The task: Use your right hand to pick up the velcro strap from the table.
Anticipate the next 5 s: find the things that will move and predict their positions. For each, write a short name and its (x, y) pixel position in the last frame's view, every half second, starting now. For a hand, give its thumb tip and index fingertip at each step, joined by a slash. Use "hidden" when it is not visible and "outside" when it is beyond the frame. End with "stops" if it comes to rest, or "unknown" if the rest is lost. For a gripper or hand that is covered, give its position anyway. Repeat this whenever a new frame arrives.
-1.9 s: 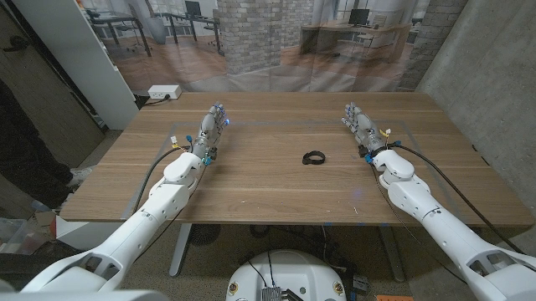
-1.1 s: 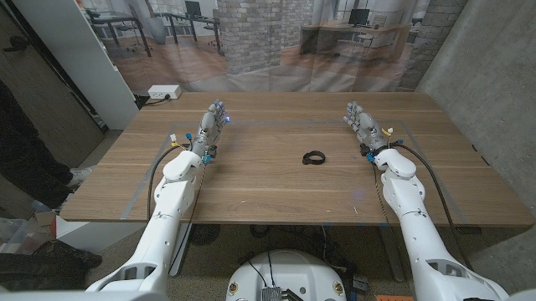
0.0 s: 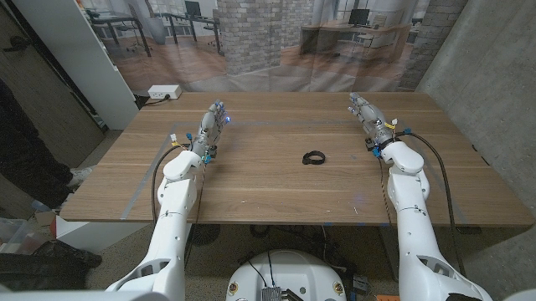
right robot hand: (349, 109)/(351, 95) (349, 102)/(351, 89) (350, 97)/(350, 84) (349, 93)/(347, 81) (344, 90)/(344, 79) (339, 89)/(341, 80) (336, 91)/(337, 82) (334, 95)/(335, 85) (331, 102)/(332, 90) (329, 106)/(329, 94) (328, 110)/(327, 98)

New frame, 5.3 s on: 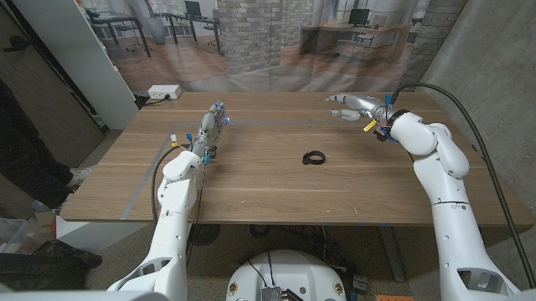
right robot hand: (327, 112)/(326, 100) (327, 116)/(325, 103) (326, 120)/(324, 107) (325, 124)/(322, 110) (325, 127)/(322, 113) (325, 131)/(322, 116) (325, 133)/(321, 118) (324, 136)/(320, 121) (323, 139)/(319, 124) (322, 142)/(318, 128) (321, 145)/(317, 131)

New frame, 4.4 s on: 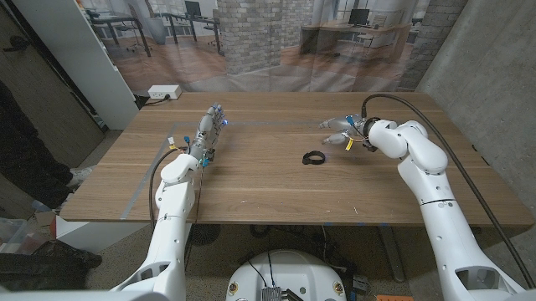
right robot hand: (322, 141)/(318, 127) (321, 144)/(317, 130) (320, 147)/(317, 133) (320, 150)/(316, 136) (320, 150)/(316, 138) (319, 152)/(315, 140) (319, 154)/(314, 143) (318, 156)/(314, 146) (317, 157)/(314, 148) (313, 158)/(315, 149) (311, 158)/(316, 150)

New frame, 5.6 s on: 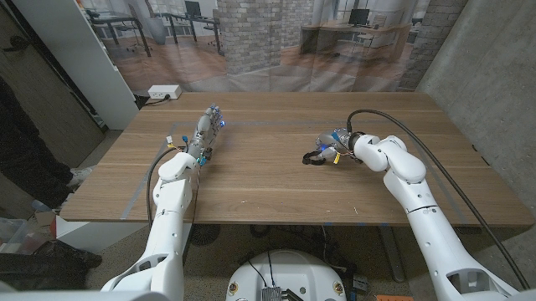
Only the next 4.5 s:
black velcro strap: (314, 158) (314, 161) (323, 162) (323, 160) (324, 156) (324, 151) (324, 146) (325, 140) (327, 134) (327, 129)
right robot hand: (311, 158)/(317, 151) (317, 156)/(317, 151) (320, 155)/(317, 152) (320, 152)/(317, 150) (319, 148)/(317, 146) (319, 145)/(317, 142) (320, 139)/(319, 137) (322, 133)/(320, 131) (325, 128)/(322, 125) (326, 122)/(323, 120)

